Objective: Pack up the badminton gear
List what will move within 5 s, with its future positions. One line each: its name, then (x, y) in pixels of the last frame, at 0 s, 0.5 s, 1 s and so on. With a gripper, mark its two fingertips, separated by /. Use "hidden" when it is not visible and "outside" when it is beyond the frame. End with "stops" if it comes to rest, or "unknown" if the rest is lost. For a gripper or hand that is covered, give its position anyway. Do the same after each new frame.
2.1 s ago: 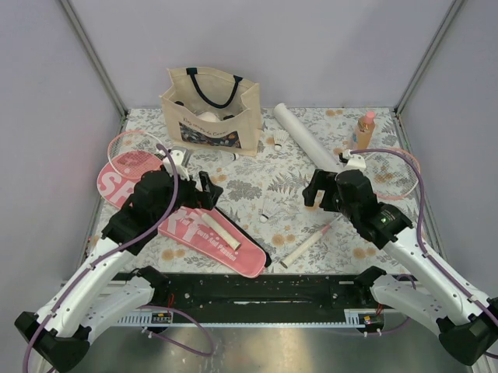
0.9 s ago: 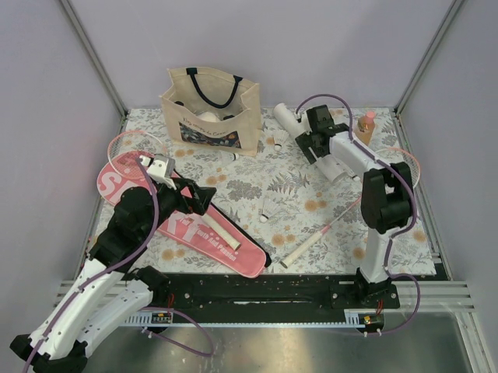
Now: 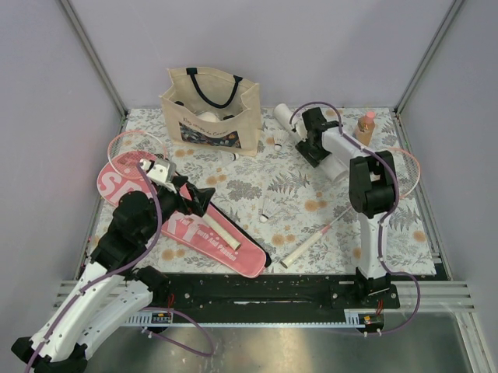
white shuttlecock tube: (310, 143) (323, 146) (309, 177) (287, 194) (274, 197) (264, 195) (254, 194) (236, 203) (232, 206) (234, 203) (223, 207)
clear tube lid: (341, 176) (347, 179) (343, 220) (335, 237) (328, 234) (320, 209) (311, 184) (287, 173) (280, 174) (292, 162) (302, 145)
robot's left gripper: (189, 177)/(214, 188) (201, 177)/(223, 195) (231, 169)/(243, 200) (265, 171)/(266, 201) (273, 176)/(270, 205) (272, 184)/(269, 207) (248, 183)/(255, 206) (226, 197)/(238, 217) (223, 200)/(235, 219) (227, 195)/(240, 214) (216, 202)/(230, 219)
robot's right gripper: (318, 164)/(331, 152) (323, 153)/(342, 144) (313, 200)/(332, 194) (298, 217)/(311, 211) (289, 218)/(300, 212) (287, 214)/(299, 209) (306, 171)/(322, 165) (290, 171)/(296, 170) (283, 168)/(283, 168) (295, 161)/(295, 161) (308, 138)/(308, 138)

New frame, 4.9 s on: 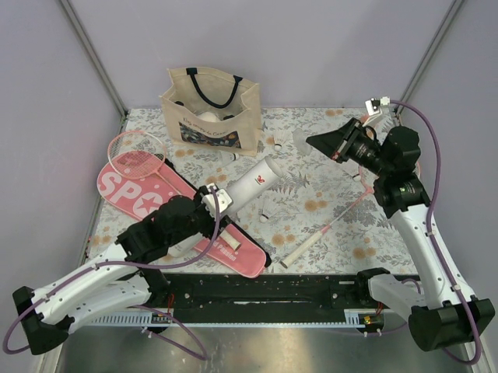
white shuttlecock tube: (224, 207) (216, 199) (210, 195) (213, 197) (216, 198) (217, 199) (218, 199) (225, 208) (229, 210) (228, 212) (226, 214)
clear tube lid: (302, 141) (304, 170) (303, 178) hidden hidden hidden (303, 178) (303, 178) (303, 178) hidden hidden
white shuttlecock: (267, 211) (267, 211) (267, 211) (267, 211) (267, 211) (268, 211) (277, 186) (291, 153) (289, 164) (282, 182) (281, 184)
robot's left gripper: (217, 202)/(230, 219) (209, 196)/(224, 213) (201, 191)/(218, 206) (206, 193)/(222, 209) (209, 195)/(224, 211) (209, 195)/(224, 212) (210, 196)/(225, 212) (217, 202)/(229, 220) (221, 204)/(232, 222) (223, 205)/(233, 224) (224, 206)/(234, 225)
robot's right gripper: (308, 139)/(308, 139) (311, 164)/(311, 164) (311, 180)/(315, 182) (284, 184)/(292, 187) (270, 197)/(277, 199) (271, 201)/(272, 201) (279, 178)/(279, 178) (302, 145)/(302, 145) (300, 157)/(300, 157) (289, 174)/(289, 174) (282, 178)/(282, 178)

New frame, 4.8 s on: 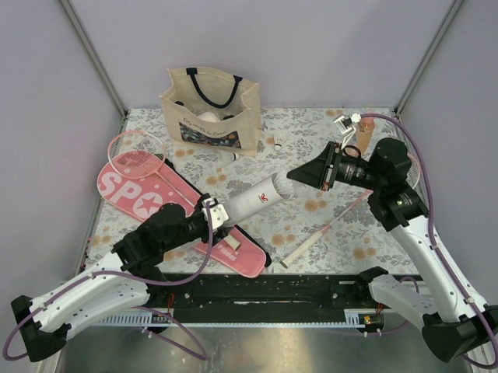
white shuttlecock tube: (226, 214) (226, 214) (224, 215) (218, 217) (217, 218) (218, 218) (221, 217) (222, 216) (223, 213) (225, 209) (227, 207)
white shuttlecock: (281, 184) hidden hidden (266, 187) (268, 188) (270, 189) (273, 190) (273, 189) (272, 184) hidden hidden
white shuttlecock: hidden hidden hidden (351, 172) (351, 172) (351, 172) (350, 171) (347, 167) (344, 156) (311, 152) (292, 151)
robot's right gripper: (287, 174)/(287, 174) (273, 181)/(273, 181) (278, 170)/(283, 167) (310, 140)/(328, 138) (323, 157)/(338, 149) (335, 163)/(349, 154) (337, 168)/(347, 162) (345, 170)/(345, 170) (339, 149)/(339, 149) (318, 137)/(318, 137) (301, 140)/(301, 140)

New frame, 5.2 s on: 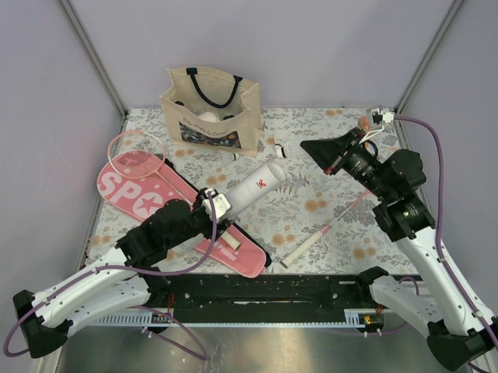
white shuttlecock: (289, 152) (279, 165) (272, 173) hidden (273, 177) (269, 176) (271, 176) (271, 176) (270, 175) (269, 174) hidden
white shuttlecock: (279, 141) (279, 141) (279, 141) (279, 141) (279, 141) (279, 141) (279, 141) (280, 143) (283, 144) (292, 138) (292, 149)
robot's right gripper: (302, 142)/(302, 142) (287, 158)/(287, 158) (266, 171)/(266, 171) (264, 174)/(268, 171) (289, 135)/(298, 132) (282, 121)/(295, 120) (273, 114)/(285, 117) (274, 132)/(284, 136) (285, 139)/(285, 139) (302, 125)/(302, 125) (299, 149)/(299, 149)

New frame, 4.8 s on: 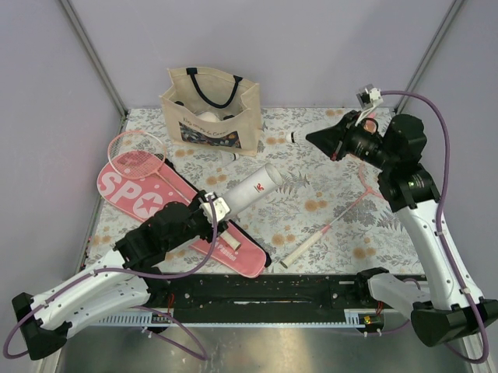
white shuttlecock tube: (225, 209) (225, 210) (224, 212) (223, 211) (211, 200) (176, 178) (159, 175) (156, 175) stops
white shuttlecock: (300, 136) (281, 170) (269, 179) hidden (253, 162) (192, 130) (164, 125) (155, 124) (152, 124) (149, 124) (153, 124)
robot's left gripper: (216, 202)/(228, 220) (216, 203)/(227, 221) (217, 204)/(229, 223) (217, 204)/(228, 222) (203, 195)/(218, 211) (163, 181)/(185, 189) (151, 181)/(175, 186) (148, 181)/(172, 185) stops
robot's right gripper: (307, 136)/(307, 136) (285, 169)/(285, 169) (271, 181)/(271, 181) (263, 185)/(265, 182) (278, 159)/(289, 152) (263, 151)/(277, 154) (226, 143)/(242, 138) (229, 159)/(246, 164) (218, 155)/(234, 165) (216, 156)/(229, 169) (222, 157)/(230, 167)

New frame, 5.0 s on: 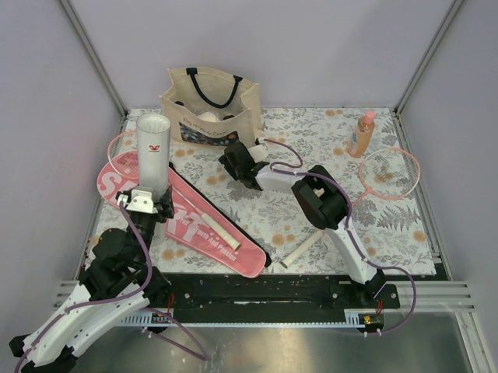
white shuttlecock tube: (154, 176) (154, 176) (154, 176) (155, 175) (158, 175) (169, 178) (194, 189) (210, 198) (213, 202) (217, 205) (218, 205)
white shuttlecock: (153, 124) (153, 124) (153, 124) (154, 124) (161, 123) (181, 129) (225, 146) (250, 160) hidden hidden hidden
white shuttlecock: hidden hidden hidden (254, 159) hidden hidden (280, 161) (301, 158) (286, 168) (276, 181) (271, 186)
robot's left gripper: (146, 180)/(170, 184) (146, 180)/(170, 184) (146, 180)/(170, 184) (146, 180)/(170, 184) (149, 180)/(173, 184) (153, 180)/(176, 184) (180, 183)/(199, 195) (199, 192)/(213, 209) (199, 193)/(212, 210) (206, 194)/(217, 213) (209, 194)/(219, 213)
robot's right gripper: (222, 157)/(230, 167) (238, 169)/(243, 173) (257, 162)/(268, 163) (259, 163)/(268, 150) (257, 166)/(260, 152) (258, 163)/(258, 163) (278, 161)/(278, 161) (317, 152)/(317, 152) (295, 164)/(295, 164) (287, 180)/(287, 180) (277, 187)/(277, 187)

